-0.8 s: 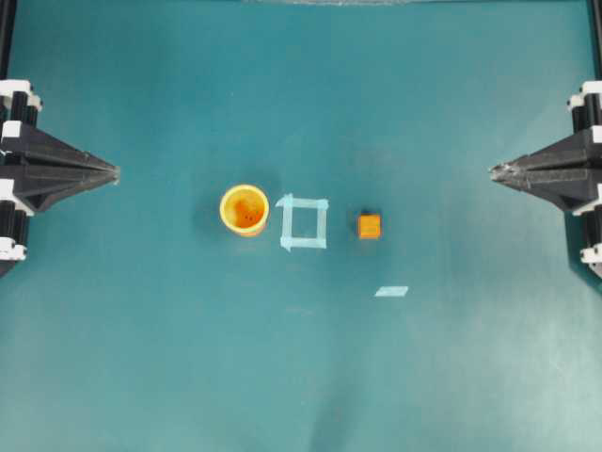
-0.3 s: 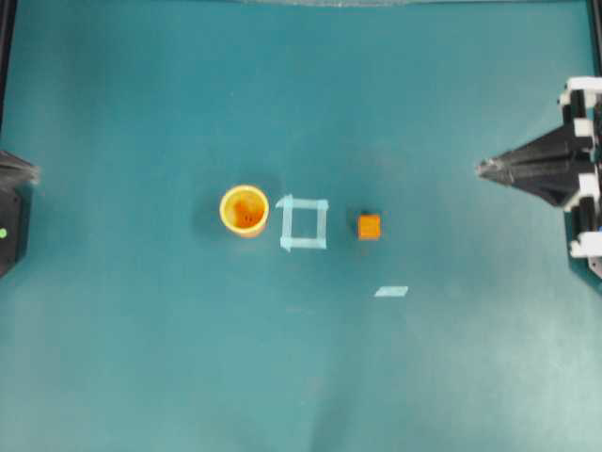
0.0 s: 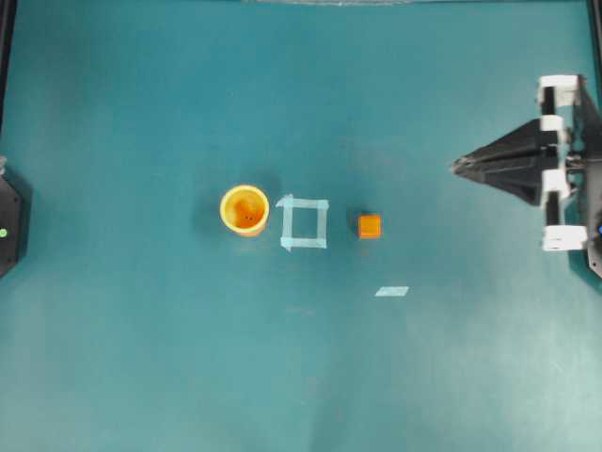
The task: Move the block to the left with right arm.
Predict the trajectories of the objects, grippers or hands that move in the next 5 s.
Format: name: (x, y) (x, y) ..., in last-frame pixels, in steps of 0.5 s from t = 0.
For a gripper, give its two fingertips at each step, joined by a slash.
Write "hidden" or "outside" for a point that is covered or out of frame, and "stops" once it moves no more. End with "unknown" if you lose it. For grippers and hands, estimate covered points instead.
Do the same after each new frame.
orange block: (369, 226) (369, 226) (369, 226) (364, 216) (315, 180) (213, 165) (146, 169) (100, 176) (91, 178) stops
right gripper: (451, 165)/(451, 170) (405, 182)/(401, 207) (378, 199)/(372, 234) (366, 198)/(360, 228) (315, 160)/(310, 192) (210, 145)/(204, 179) (143, 150)/(136, 182) (98, 157)/(91, 189) (88, 160)/(81, 191) stops

